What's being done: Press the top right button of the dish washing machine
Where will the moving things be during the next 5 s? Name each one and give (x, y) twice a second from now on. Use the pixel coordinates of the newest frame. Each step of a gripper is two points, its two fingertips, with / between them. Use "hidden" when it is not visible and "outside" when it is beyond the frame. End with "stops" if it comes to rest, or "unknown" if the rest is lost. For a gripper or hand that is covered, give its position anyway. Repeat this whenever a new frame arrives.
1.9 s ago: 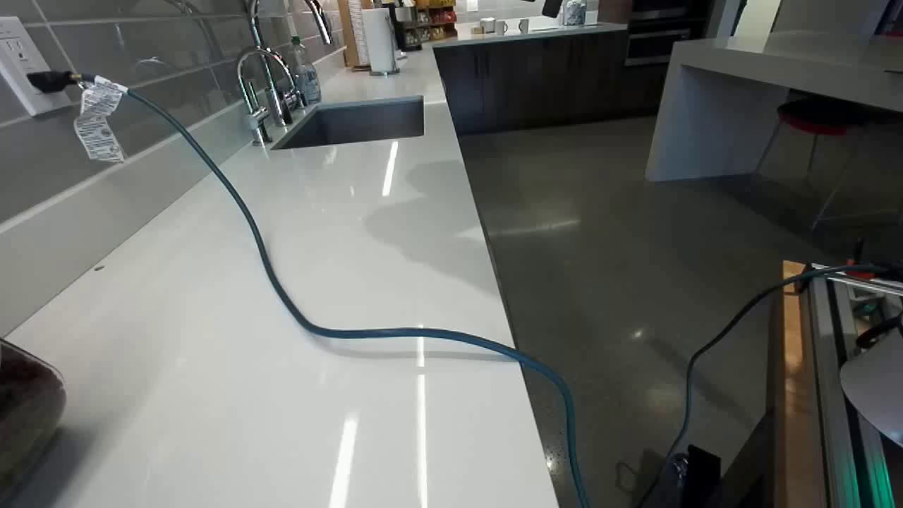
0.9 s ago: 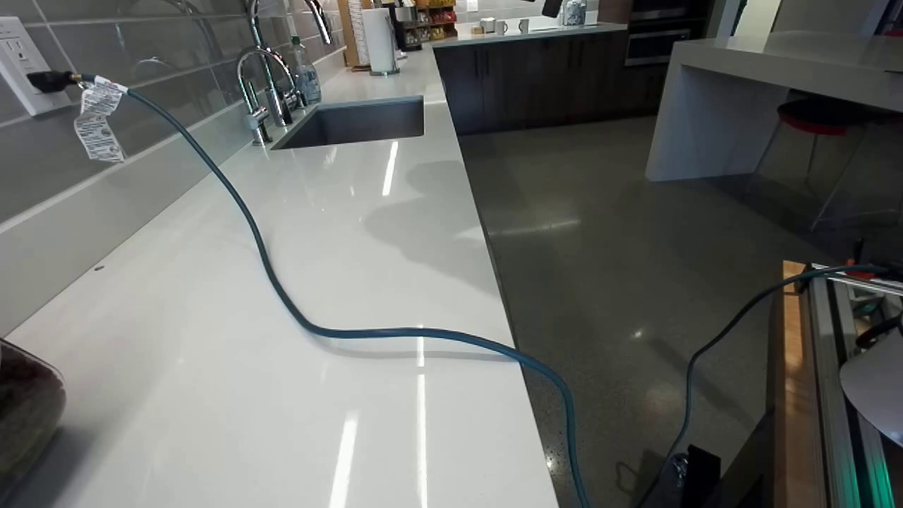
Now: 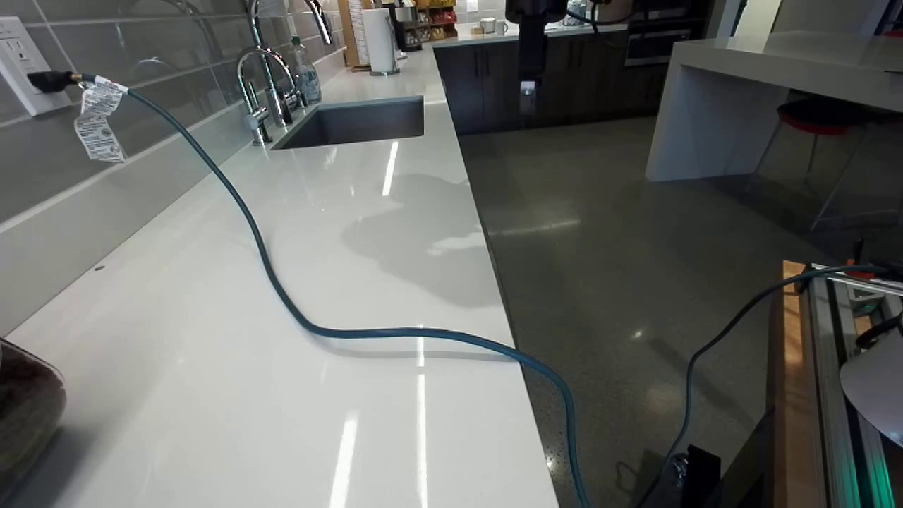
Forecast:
gripper: (530, 115)/(528, 116) (520, 129)/(531, 136) (524, 149)/(537, 163) (535, 170)/(550, 188) (538, 196)/(552, 215) (540, 202)/(554, 221) (538, 203)/(553, 222) (533, 210)/(550, 233) (527, 225)/(539, 244) (530, 245)/(534, 250) (530, 252)/(530, 252)

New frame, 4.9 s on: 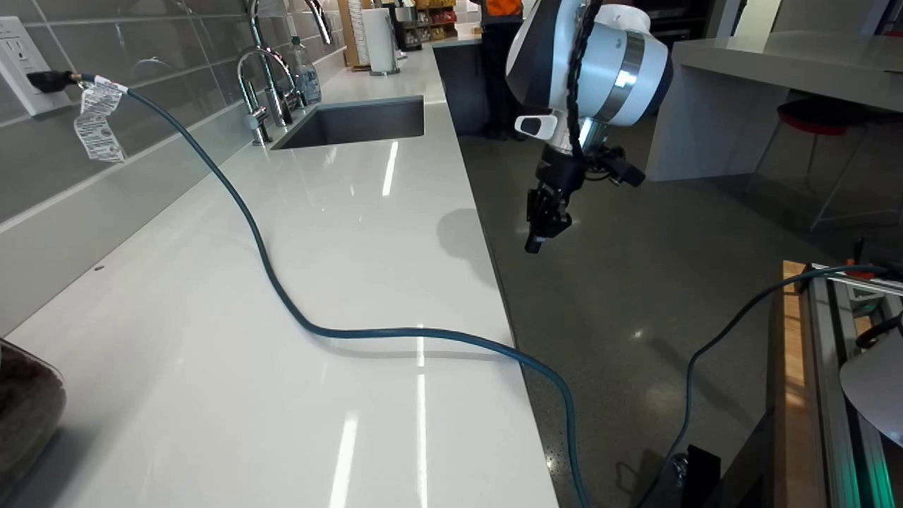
gripper: (531, 252)/(531, 252) (526, 255)/(527, 255) (521, 257)/(521, 257) (515, 258)/(515, 259) (508, 259)/(508, 259) (505, 262)/(505, 262) stops

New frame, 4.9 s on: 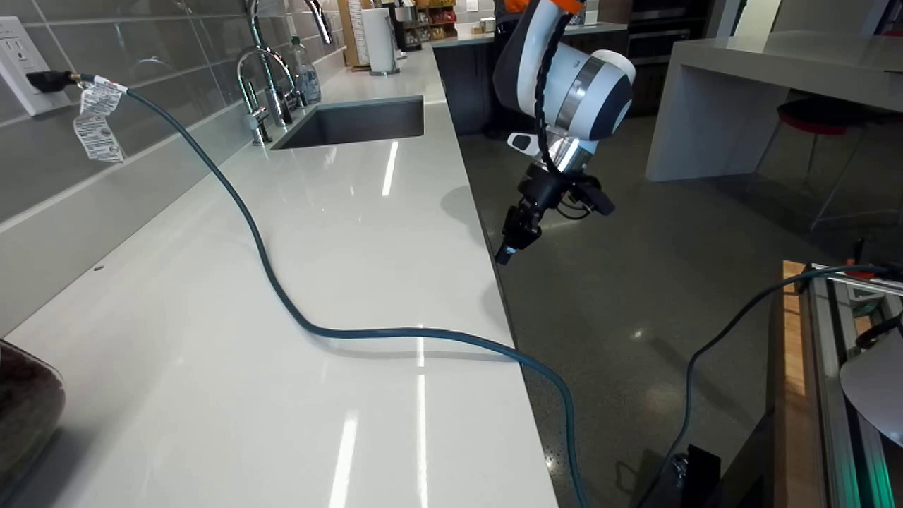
gripper: (500, 263)/(501, 263) (500, 263)/(501, 263) (500, 263)/(501, 263) (500, 263)/(501, 263) (501, 263)/(501, 263) (501, 262)/(501, 262) (504, 264)/(504, 264) (516, 261)/(516, 261) (526, 246)/(531, 257) (534, 225)/(544, 247) (536, 214)/(547, 237)

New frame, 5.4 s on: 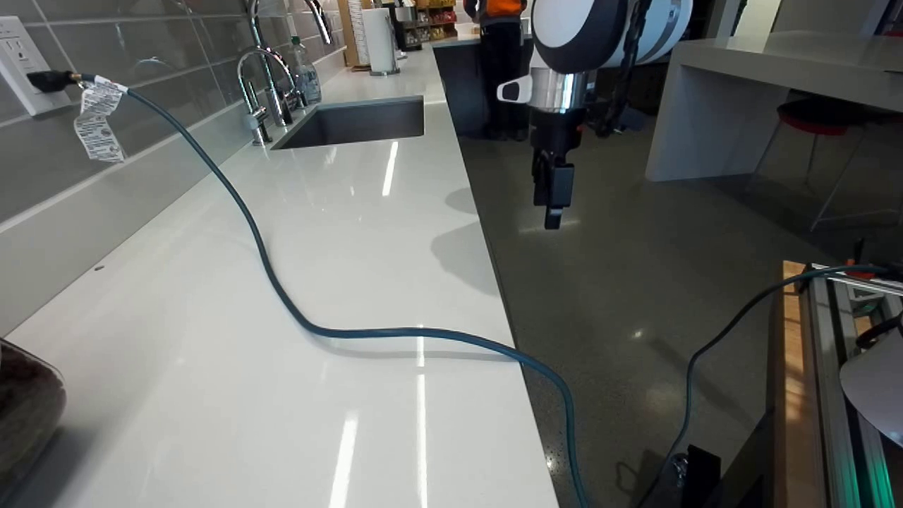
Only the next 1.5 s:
gripper: (539, 206)/(551, 227) (542, 181)/(555, 202) (538, 160)/(551, 181) (533, 137)/(546, 160)

